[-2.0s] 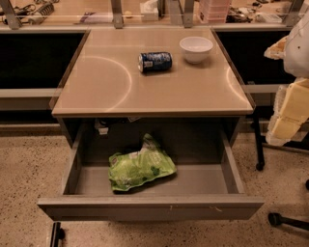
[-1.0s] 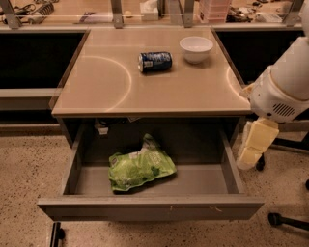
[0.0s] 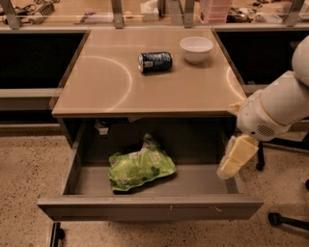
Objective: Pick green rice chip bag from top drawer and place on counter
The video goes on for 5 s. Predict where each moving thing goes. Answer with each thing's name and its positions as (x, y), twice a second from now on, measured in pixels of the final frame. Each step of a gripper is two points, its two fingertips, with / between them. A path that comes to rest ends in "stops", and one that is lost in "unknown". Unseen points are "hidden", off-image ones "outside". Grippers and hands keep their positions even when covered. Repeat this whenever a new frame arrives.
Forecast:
robot gripper: (222, 175)/(229, 107) (196, 173)/(202, 112) (188, 174)/(194, 115) (184, 178)/(191, 120) (174, 182)/(181, 128) (165, 180)/(172, 130) (158, 173)/(166, 125) (154, 174)/(166, 126) (153, 174)/(166, 126) (146, 181)/(159, 134) (141, 187)/(154, 139)

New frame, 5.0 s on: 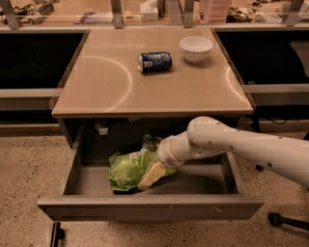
green rice chip bag: (141, 166) (137, 169) (134, 170) (132, 170) (132, 171) (137, 165) (142, 156) (141, 140) (141, 124) (141, 113) (142, 108)
robot gripper: (141, 187)/(154, 139) (140, 181)/(152, 143) (139, 177)/(149, 148) (138, 174)/(148, 152) (138, 174)/(148, 152) (144, 167)/(152, 147) (150, 157)/(159, 137) (150, 141)/(158, 119) (150, 125)/(157, 101) (150, 113)/(156, 89) (151, 108)/(157, 82)

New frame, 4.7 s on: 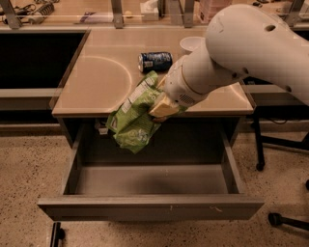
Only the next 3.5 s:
green rice chip bag: (141, 112) (142, 106) (148, 94) (156, 78) (164, 63) (167, 62) (168, 62) (169, 64)
robot gripper: (151, 113)/(156, 88) (152, 106)/(157, 79) (158, 93)/(163, 66) (166, 78)/(171, 51) (174, 63)/(179, 36) (177, 62)/(182, 37) (177, 62)/(183, 36) (176, 64)/(182, 36)

